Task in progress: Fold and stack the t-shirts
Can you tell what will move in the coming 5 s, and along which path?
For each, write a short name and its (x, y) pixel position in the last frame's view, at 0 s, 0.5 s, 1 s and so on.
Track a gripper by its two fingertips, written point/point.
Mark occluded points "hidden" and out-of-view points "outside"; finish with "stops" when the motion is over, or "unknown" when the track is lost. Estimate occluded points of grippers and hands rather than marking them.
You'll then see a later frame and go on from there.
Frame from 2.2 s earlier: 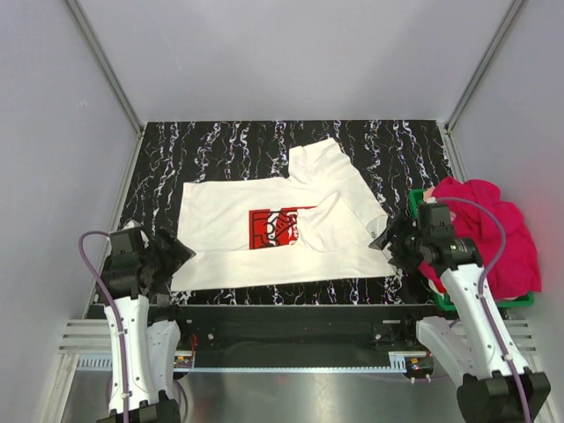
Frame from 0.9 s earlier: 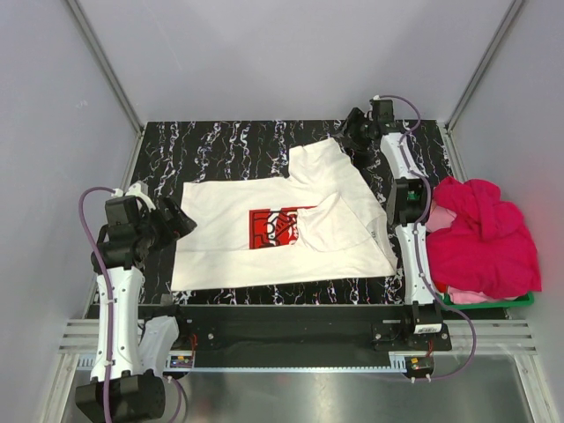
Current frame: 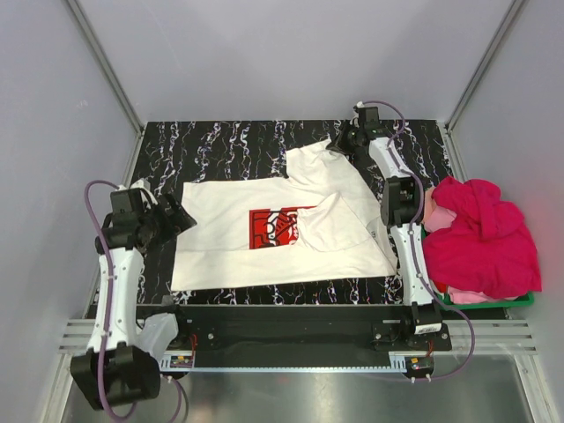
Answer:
white t-shirt with red print: (287, 224) (287, 224) (287, 224) (287, 225) (287, 225) (287, 224) (286, 232) (285, 240) stops
robot's left gripper: (169, 237)/(194, 221) (169, 180)/(187, 166) (171, 185)/(187, 174) (177, 192)/(189, 185) (187, 185)/(190, 183) (186, 179)/(186, 179) (179, 181)/(179, 181) (179, 201)/(179, 201) (178, 212)/(178, 212) (167, 249)/(191, 236) (163, 233)/(190, 219)
robot's right gripper: (327, 148)/(327, 148) (318, 135)/(318, 135) (317, 147)/(317, 147) (318, 150)/(318, 150) (319, 152)/(319, 152) (319, 147)/(319, 147) (333, 163)/(333, 163) (348, 184)/(348, 184) (359, 194)/(359, 194) (363, 222)/(382, 230) (343, 208)/(361, 215)

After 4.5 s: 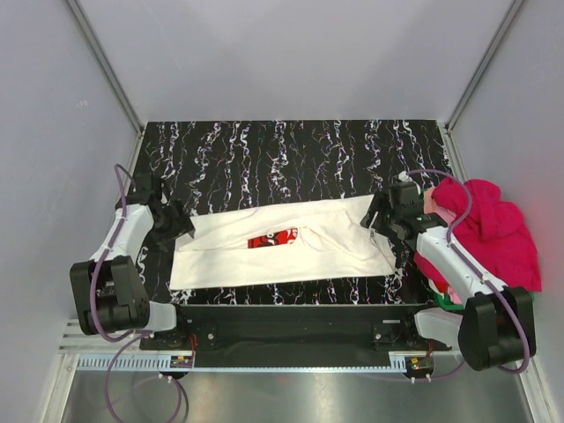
white t-shirt with red print: (285, 243) (284, 244) (284, 244) (284, 244) (284, 244) (284, 244) (284, 244) (283, 239) (297, 233) (307, 236) (307, 236)
robot's left gripper: (166, 249)/(191, 236) (163, 233)/(190, 219) (164, 234)/(191, 220) (165, 234)/(192, 221) (165, 234)/(192, 220) (165, 233)/(192, 220) (202, 233)/(229, 226) (215, 235)/(240, 231) (268, 270)/(291, 265) (296, 259)/(324, 255) (270, 208)/(295, 205)
robot's right gripper: (362, 222)/(382, 230) (342, 207)/(360, 214) (339, 208)/(350, 212) (341, 212)/(341, 212) (328, 229)/(328, 229) (313, 264)/(331, 263) (334, 233)/(356, 239) (329, 228)/(352, 232) (289, 156)/(307, 164) (275, 128)/(292, 133) (313, 158)/(333, 162)

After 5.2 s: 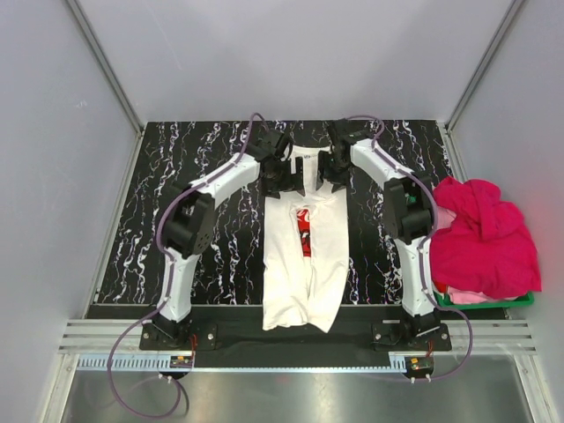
white t-shirt with red print: (307, 236) (301, 220) (286, 204) (286, 204) (286, 204) (287, 206) (288, 211) (287, 208) (285, 197) (285, 190) (286, 186)
robot's left gripper: (280, 197)/(303, 193) (283, 176)/(302, 169) (263, 165)/(281, 153) (234, 211)/(257, 201) (227, 283)/(250, 274) (244, 275)/(257, 269) (256, 285)/(256, 285) (256, 263)/(256, 263) (248, 224)/(248, 224) (250, 199)/(250, 199) (252, 195)/(252, 195)
robot's right gripper: (318, 189)/(332, 191) (307, 167)/(322, 170) (307, 152)/(327, 157) (314, 194)/(335, 202) (315, 272)/(333, 280) (315, 277)/(321, 280) (328, 286)/(328, 286) (330, 265)/(330, 265) (326, 212)/(326, 212) (323, 195)/(323, 195) (320, 189)/(320, 189)

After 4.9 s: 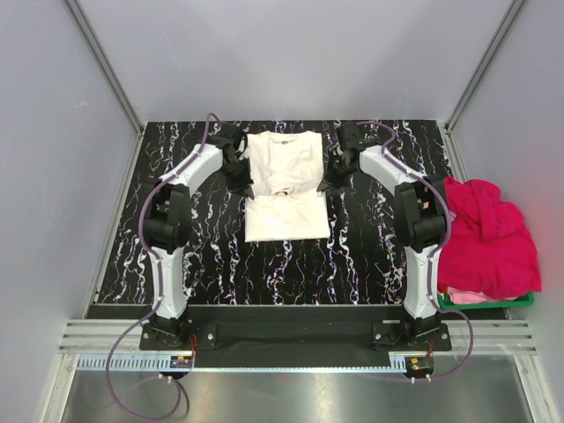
white t-shirt with red print: (285, 187) (286, 183) (286, 183) (286, 183) (286, 183) (286, 183) (286, 183) (286, 183) (290, 200) (292, 203) (292, 193)
robot's left gripper: (252, 197)/(252, 197) (231, 171)/(252, 162) (246, 206)/(261, 202) (260, 197)/(273, 194) (233, 161)/(250, 155) (229, 237)/(247, 228) (241, 238)/(255, 230) (258, 235)/(258, 235) (260, 256)/(260, 256) (252, 211)/(252, 211) (252, 171)/(253, 171)
robot's right gripper: (320, 190)/(320, 190) (322, 159)/(340, 168) (313, 203)/(323, 206) (307, 191)/(314, 193) (317, 165)/(334, 174) (323, 220)/(337, 230) (323, 228)/(327, 231) (325, 230)/(325, 230) (339, 252)/(339, 252) (336, 202)/(336, 202) (328, 163)/(328, 163)

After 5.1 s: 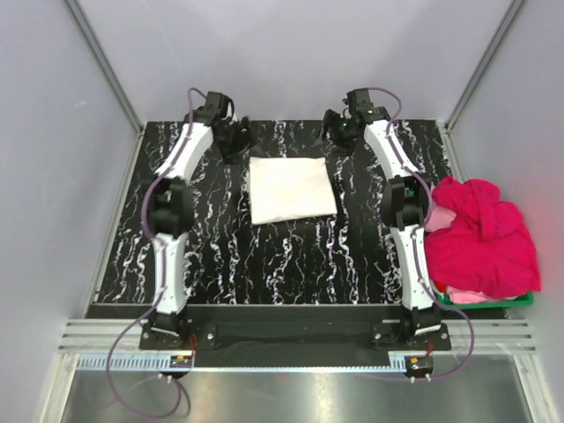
white t-shirt with red print: (292, 189) (292, 189) (287, 188) (265, 182) (206, 165) (206, 164) (198, 159) (182, 148) (175, 140) stops
robot's left gripper: (244, 163)/(261, 153) (229, 179)/(250, 164) (250, 191)/(263, 185) (229, 175)/(229, 175) (154, 164)/(179, 154) (213, 175)/(238, 168) (200, 173)/(221, 163) (171, 161)/(189, 146) (169, 155)/(183, 136) (167, 156)/(181, 136) (183, 174)/(198, 155)
robot's right gripper: (313, 146)/(331, 155) (324, 159)/(342, 172) (332, 191)/(353, 203) (339, 208)/(360, 219) (338, 216)/(358, 227) (340, 216)/(360, 226) (340, 219)/(361, 230) (337, 218)/(358, 230) (337, 219)/(358, 231) stops

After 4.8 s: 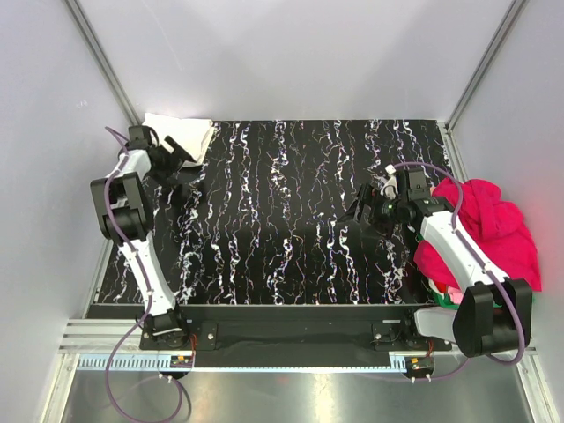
green bin of red and pink shirts: (473, 245) (473, 245) (473, 245) (473, 245) (473, 245) (438, 253) (294, 223) (266, 220) (264, 220) (230, 220) (174, 213)
robot's left gripper: (180, 181)/(195, 161) (192, 160)/(205, 142) (202, 166)/(217, 148) (235, 204)/(258, 192) (214, 238)/(240, 231) (214, 243)/(240, 236) (196, 240)/(225, 233) (188, 244)/(219, 237) (193, 246)/(223, 238) (194, 246)/(223, 238) (178, 249)/(210, 242)
robot's right gripper: (339, 222)/(360, 233) (338, 224)/(359, 236) (347, 215)/(370, 226) (375, 215)/(402, 227) (407, 222)/(434, 235) (389, 227)/(391, 227) (230, 194)/(248, 202) (223, 142)/(238, 157) (325, 181)/(340, 194) (273, 239)/(284, 245) (217, 233)/(232, 237)

